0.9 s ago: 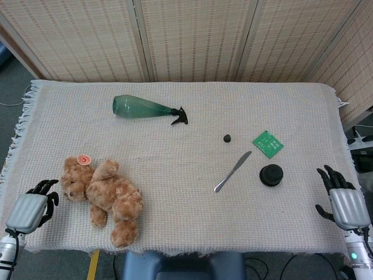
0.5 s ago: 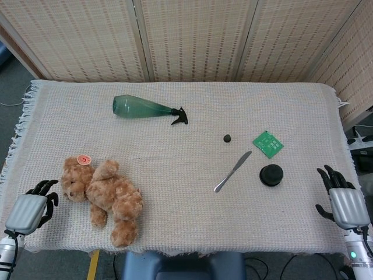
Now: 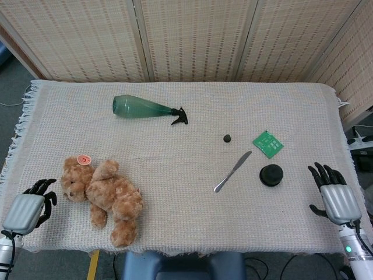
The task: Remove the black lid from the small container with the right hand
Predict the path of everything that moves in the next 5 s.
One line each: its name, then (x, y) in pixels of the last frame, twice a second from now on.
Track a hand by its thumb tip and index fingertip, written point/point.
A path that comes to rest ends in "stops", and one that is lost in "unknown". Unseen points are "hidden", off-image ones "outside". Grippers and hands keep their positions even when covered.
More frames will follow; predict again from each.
black domed lid: (272, 174) (272, 174) (272, 174) (272, 174) (274, 176) (277, 171) (270, 170) (298, 172) (280, 172) (272, 174) (270, 171)
round black container base with dice: (270, 176) (270, 176) (270, 176) (270, 176) (273, 177) (276, 172) (269, 171) (296, 173) (278, 173) (271, 174) (269, 171)
right robot hand: (310, 206)/(308, 167) (290, 193)/(287, 156) (275, 190)/(271, 155) (267, 189)/(263, 156) (270, 188)/(267, 163) (273, 183)/(271, 159) (265, 183)/(263, 157) (293, 184)/(293, 158) (273, 185)/(274, 157) (267, 186)/(267, 160) (265, 182)/(265, 159)

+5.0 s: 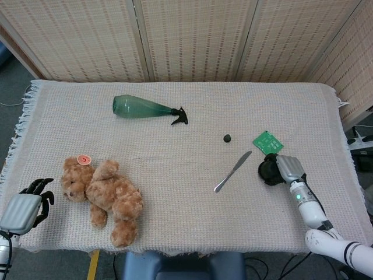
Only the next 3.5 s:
black domed lid: (270, 171) (269, 173) (270, 173) (270, 173) (272, 176) (284, 183) (296, 200) (297, 200)
right robot hand: (265, 182)/(265, 159) (265, 184)/(263, 162) (269, 187)/(265, 153) (271, 184)/(268, 152) (273, 186)/(272, 164) (286, 194)/(284, 170) (298, 211)/(293, 185) (304, 209)/(300, 169)

